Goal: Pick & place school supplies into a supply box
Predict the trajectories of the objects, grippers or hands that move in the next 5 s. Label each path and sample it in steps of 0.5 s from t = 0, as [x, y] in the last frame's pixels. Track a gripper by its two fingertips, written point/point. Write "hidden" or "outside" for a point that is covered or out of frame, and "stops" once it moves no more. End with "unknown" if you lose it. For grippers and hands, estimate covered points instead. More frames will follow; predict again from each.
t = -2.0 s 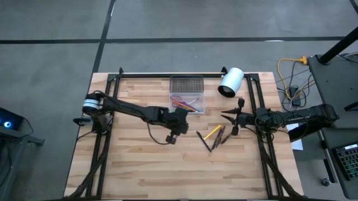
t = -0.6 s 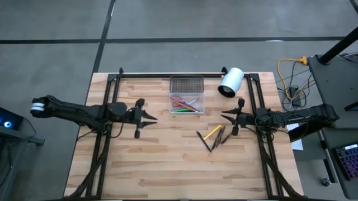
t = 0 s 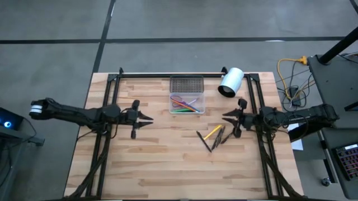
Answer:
robot's left gripper: [153, 119]/[153, 121] [148, 119]/[148, 121] [147, 118]/[147, 120] [147, 117]/[147, 119] [141, 114]/[141, 116] [138, 113]/[138, 115] [137, 108]/[137, 110] [134, 105]/[134, 107] [136, 106]/[136, 108] [138, 108]/[139, 110] [142, 110]/[142, 112]
robot's right gripper: [222, 118]/[222, 116] [225, 109]/[226, 107] [225, 109]/[225, 106] [224, 106]/[224, 104] [222, 104]/[222, 102] [222, 103]/[222, 101] [222, 105]/[222, 102] [221, 116]/[220, 114] [220, 117]/[220, 114] [221, 118]/[221, 115] [218, 120]/[218, 118]

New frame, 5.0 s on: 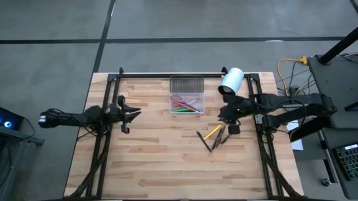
robot's left gripper: [142, 110]/[142, 112] [145, 113]/[146, 115] [148, 115]/[148, 117] [149, 117]/[149, 119] stops
robot's right gripper: [218, 120]/[218, 118] [214, 121]/[214, 119] [212, 120]/[212, 117] [213, 121]/[213, 119] [222, 129]/[220, 125] [227, 133]/[224, 127] [229, 134]/[227, 128] [228, 136]/[225, 130] [227, 137]/[225, 131] stops

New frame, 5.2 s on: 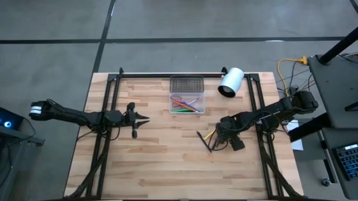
dark pen: [229, 136] [229, 136] [229, 136] hidden hidden hidden hidden hidden hidden [211, 126] [206, 116]
robot's right gripper: [229, 141]/[226, 135] [228, 141]/[225, 135] [228, 141]/[225, 135] [229, 140]/[226, 137] [228, 140]/[227, 139] [228, 140]/[227, 139] [226, 141]/[226, 141] [223, 141]/[223, 141] [215, 134]/[215, 134] [208, 128]/[208, 127] [199, 118]/[199, 117]

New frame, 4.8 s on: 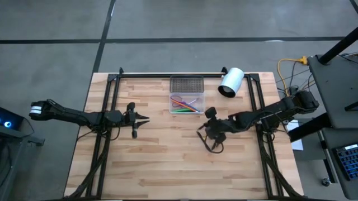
dark pen: [208, 123] [202, 106] [196, 102] [191, 100] [189, 102] stops
robot's right gripper: [204, 125]/[204, 124] [198, 106]/[198, 106] [192, 103]/[192, 103] [188, 100]/[188, 100] [187, 100]/[187, 98] [191, 102]/[191, 100] [196, 106]/[196, 104] [201, 117]/[201, 114] [207, 132]/[206, 130] [213, 134]/[212, 132] [212, 135]/[211, 133]

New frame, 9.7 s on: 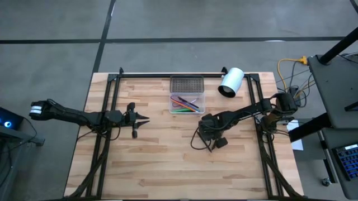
yellow marker: hidden hidden hidden hidden [193, 110] [192, 103] [194, 99] hidden [193, 107] stops
robot's right gripper: [210, 135]/[209, 133] [210, 134]/[210, 133] [210, 127]/[209, 126] [197, 118]/[197, 117] [190, 112]/[190, 112] [189, 103]/[189, 102] [188, 102]/[189, 101] [188, 103]/[188, 102] [188, 103]/[188, 102] [197, 107]/[197, 105] [205, 123]/[204, 122]

